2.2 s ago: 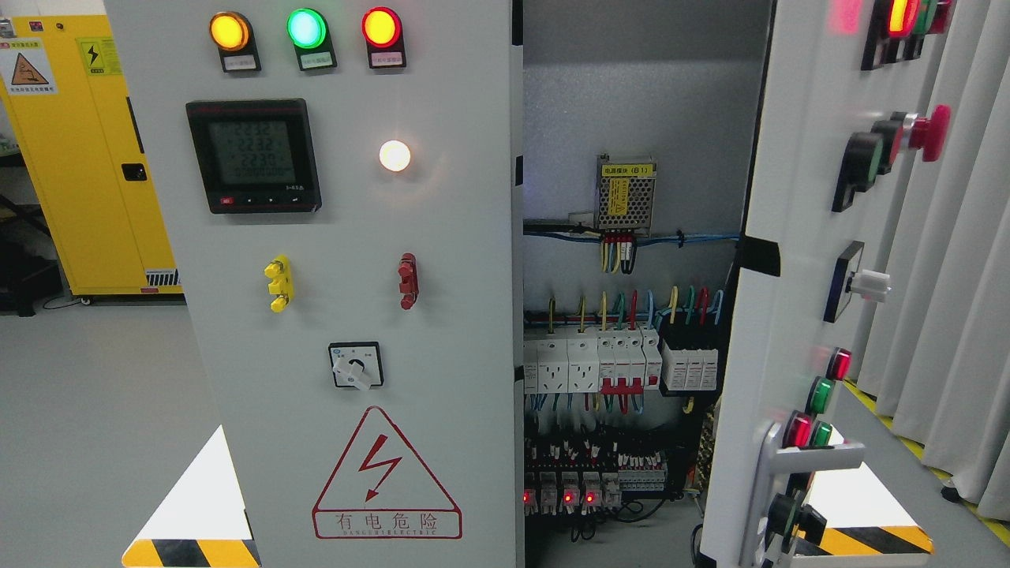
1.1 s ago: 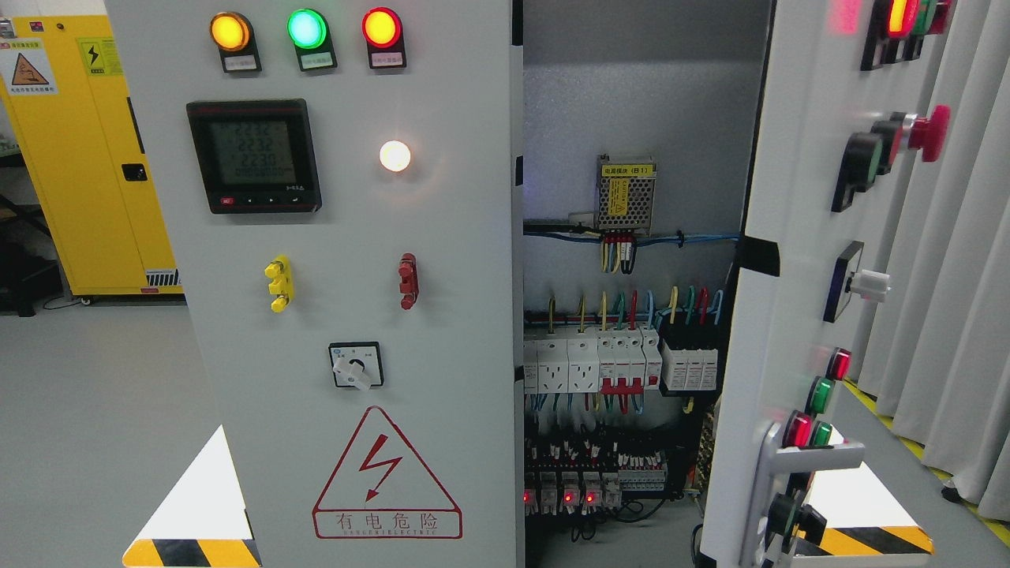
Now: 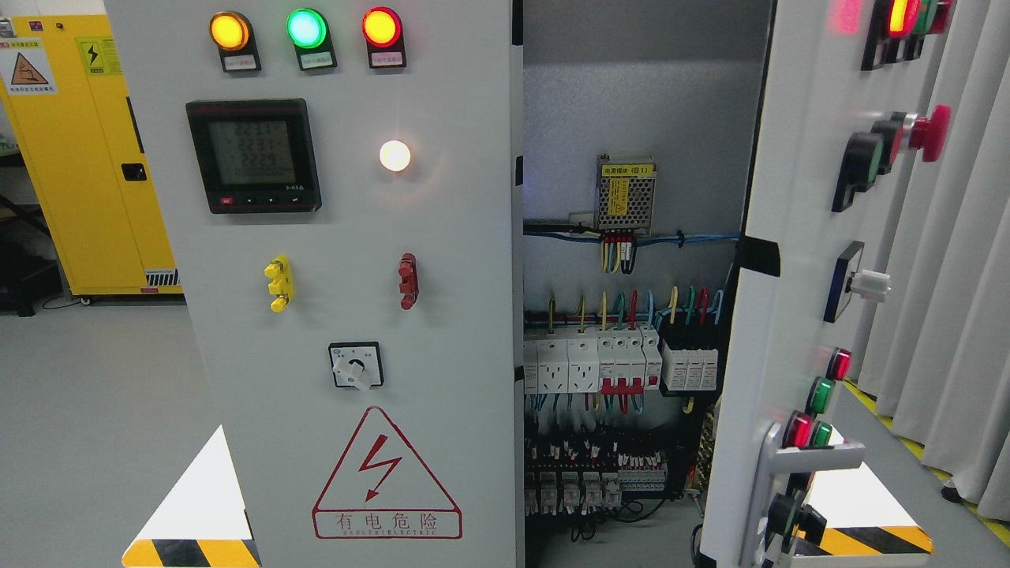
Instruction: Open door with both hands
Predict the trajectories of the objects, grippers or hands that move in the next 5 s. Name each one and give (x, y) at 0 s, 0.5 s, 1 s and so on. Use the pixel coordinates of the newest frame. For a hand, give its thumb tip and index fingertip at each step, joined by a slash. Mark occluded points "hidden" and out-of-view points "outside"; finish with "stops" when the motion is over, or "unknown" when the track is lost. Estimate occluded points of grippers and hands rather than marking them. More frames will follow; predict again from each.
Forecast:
grey cabinet door with push buttons and handle: (817, 271) (817, 271) (817, 271) (817, 271) (817, 271) (817, 271) (817, 271) (860, 277) (897, 280) (915, 281) (923, 284)
left robot hand: outside outside outside (388, 448)/(529, 470) (481, 324)/(613, 357) (575, 211)/(727, 264) (659, 185)/(763, 249) (728, 197)/(844, 268) (790, 218)/(914, 290) (846, 229)/(960, 296) (908, 219)/(1008, 294)

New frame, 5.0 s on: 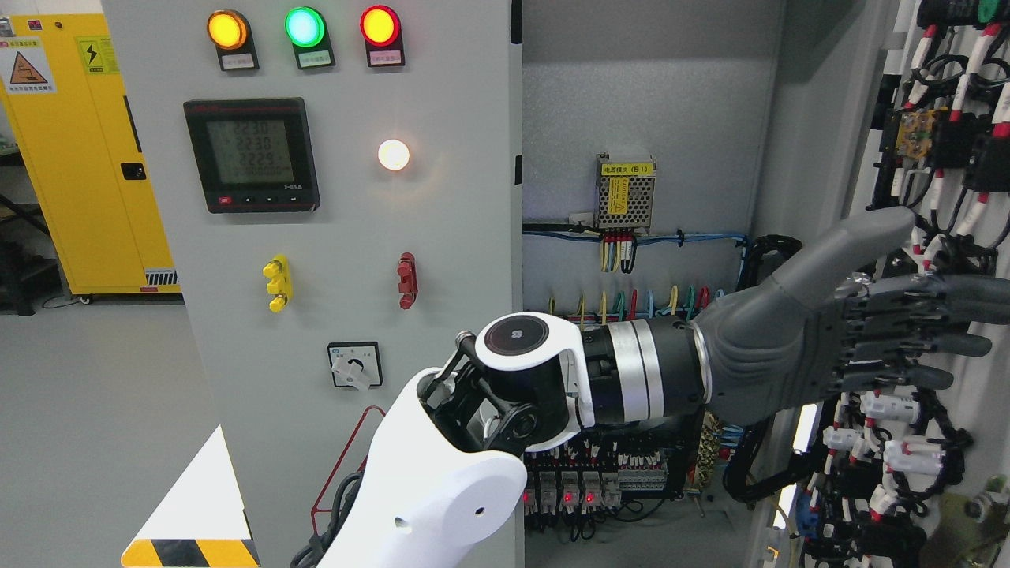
left robot hand: (909, 219)/(1008, 293) (971, 220)/(1008, 290) (1008, 250)/(1008, 316) (1008, 264)/(1008, 328) (1008, 262)/(1008, 324) (921, 278)/(948, 332) (699, 323)/(793, 359) outside outside outside outside

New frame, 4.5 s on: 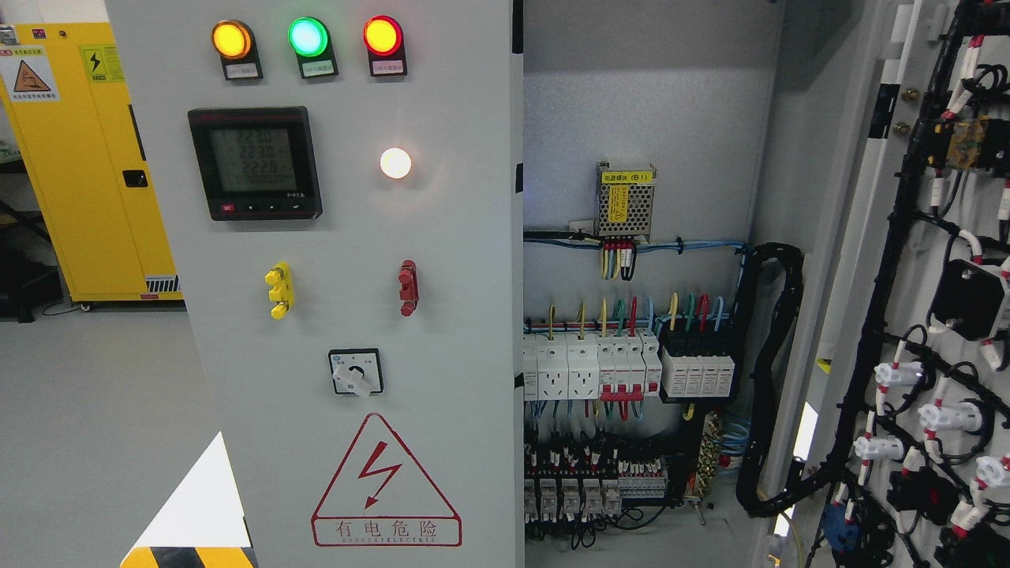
right robot hand: outside outside outside outside outside outside outside (656, 506)/(633, 459) (622, 395)/(598, 356) (587, 321)/(567, 292) (576, 295)/(553, 278)

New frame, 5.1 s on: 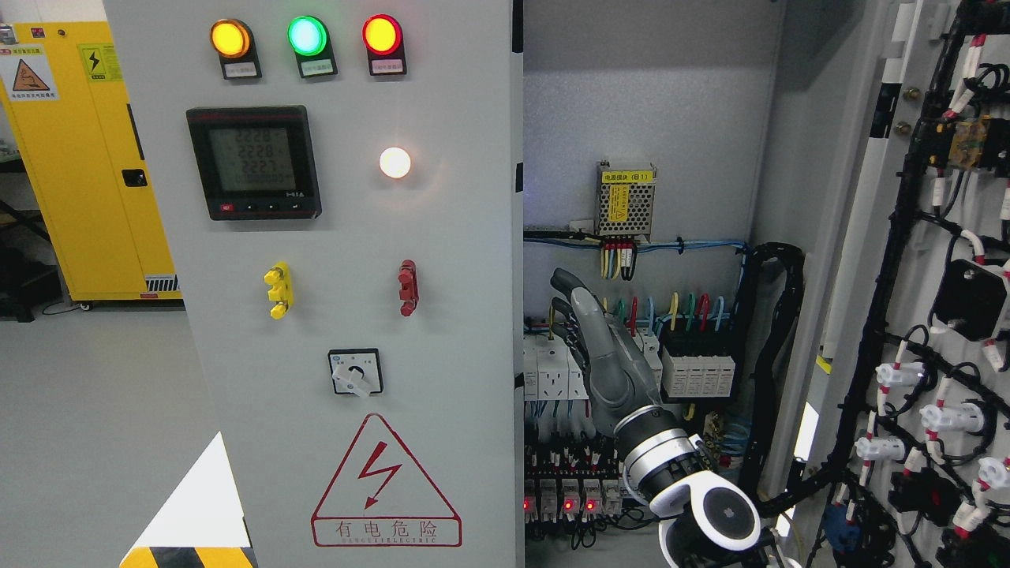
grey cabinet door with meter and warning sign: (344, 278) (344, 278) (344, 278) (344, 278) (344, 278) (344, 278) (339, 279) (332, 280) (279, 283) (167, 300) (98, 312)
right robot hand: (578, 290)/(554, 276) (570, 278)/(532, 264) (556, 280)/(518, 271) (567, 268)/(513, 262) (577, 263)/(509, 257) (573, 261)/(506, 257) (564, 260)/(497, 259) (555, 260)/(487, 262) (549, 262)/(477, 263) (532, 302)/(451, 299) (492, 368)/(404, 366)

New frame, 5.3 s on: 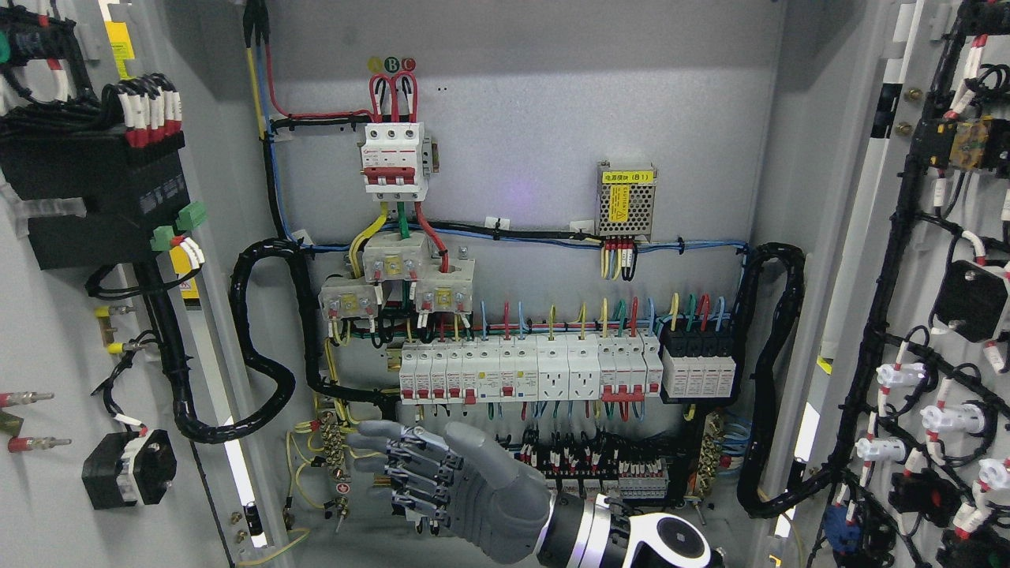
right robot hand: (448, 426)/(358, 428) (366, 514)/(264, 524) (312, 547)/(216, 555) outside outside outside outside (345, 553)/(256, 546) (472, 548)/(410, 528) (544, 566)/(497, 551) outside

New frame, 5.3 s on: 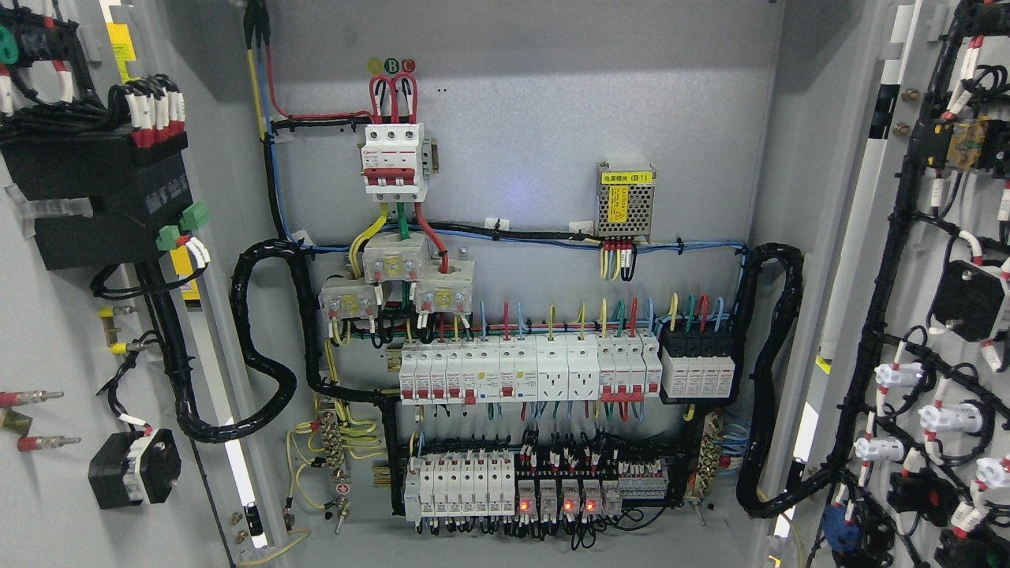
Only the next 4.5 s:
grey cabinet door with meter and warning sign: (95, 312) (95, 312) (95, 312) (90, 314) (85, 316) (82, 316) (79, 316) stops

